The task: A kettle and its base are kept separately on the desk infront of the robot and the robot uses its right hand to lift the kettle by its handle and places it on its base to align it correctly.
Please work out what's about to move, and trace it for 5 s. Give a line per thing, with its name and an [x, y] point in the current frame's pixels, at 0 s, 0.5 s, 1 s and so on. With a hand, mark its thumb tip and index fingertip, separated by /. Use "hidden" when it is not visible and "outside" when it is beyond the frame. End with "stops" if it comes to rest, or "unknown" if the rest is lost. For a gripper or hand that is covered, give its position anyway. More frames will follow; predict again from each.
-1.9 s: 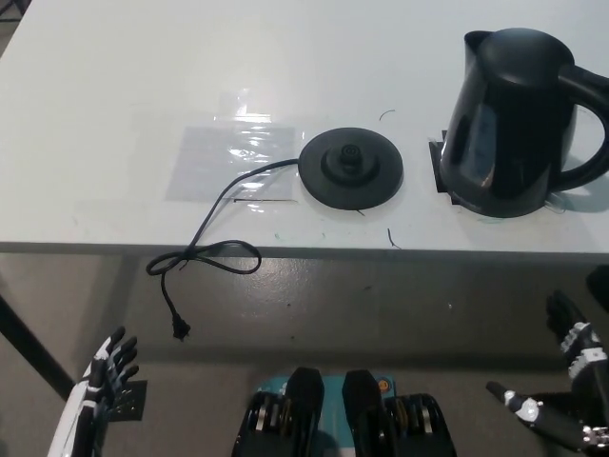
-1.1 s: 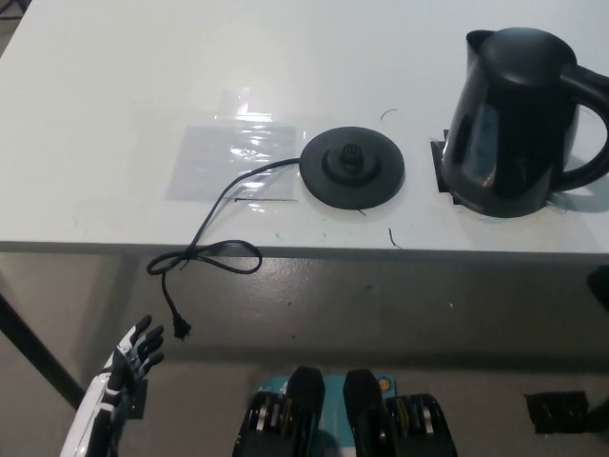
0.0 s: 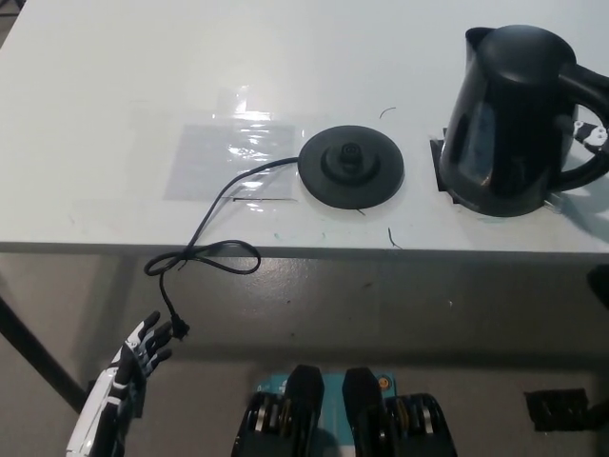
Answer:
black electric kettle: [519, 123] [512, 118] [514, 118] [541, 114] [557, 92] [523, 36] [459, 11] [377, 19] [337, 44] [357, 64] [367, 73]
right robot hand: [558, 120]/[607, 62] [538, 143]/[599, 70] [558, 136]/[607, 74] outside outside [588, 0]/[607, 0] [541, 0]/[565, 0] [445, 0]/[465, 0] [394, 11]/[412, 0] [411, 33]/[431, 0] [424, 45]/[451, 4]

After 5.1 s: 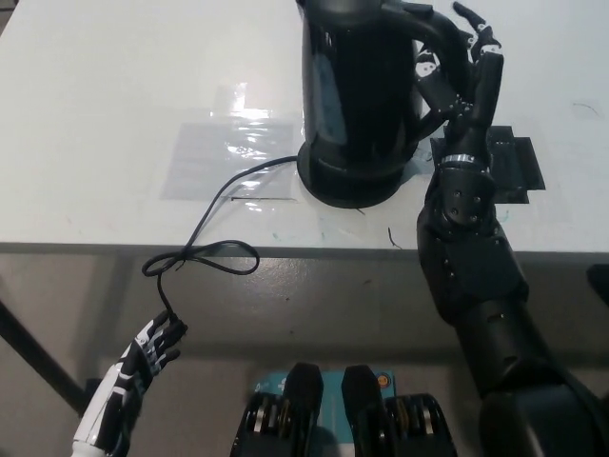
black electric kettle: [368, 74] [374, 81] [372, 85] [364, 84] [360, 86] [362, 99] [363, 107] [362, 109] [359, 104] stops
left robot hand: [133, 340]/[167, 312] [133, 341]/[167, 313] [133, 341]/[167, 312] [133, 339]/[167, 312] [135, 336]/[168, 308] [136, 335]/[170, 307] [138, 331]/[171, 302] stops
right robot hand: [426, 47]/[455, 5] [437, 55]/[466, 14] [438, 59]/[462, 24] [430, 60]/[461, 22] [425, 64]/[454, 25] [427, 85]/[455, 41] [429, 98]/[454, 51] [430, 98]/[453, 51] [427, 81]/[441, 42] [423, 81]/[442, 40] [414, 108]/[453, 69]

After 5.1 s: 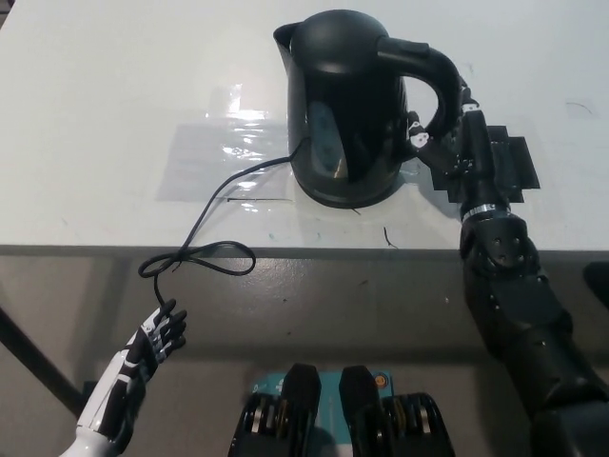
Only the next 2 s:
right robot hand: [412, 113]/[456, 75] [400, 96]/[461, 5] [466, 66]/[529, 2] [529, 210]/[593, 76] [546, 410]/[607, 328]

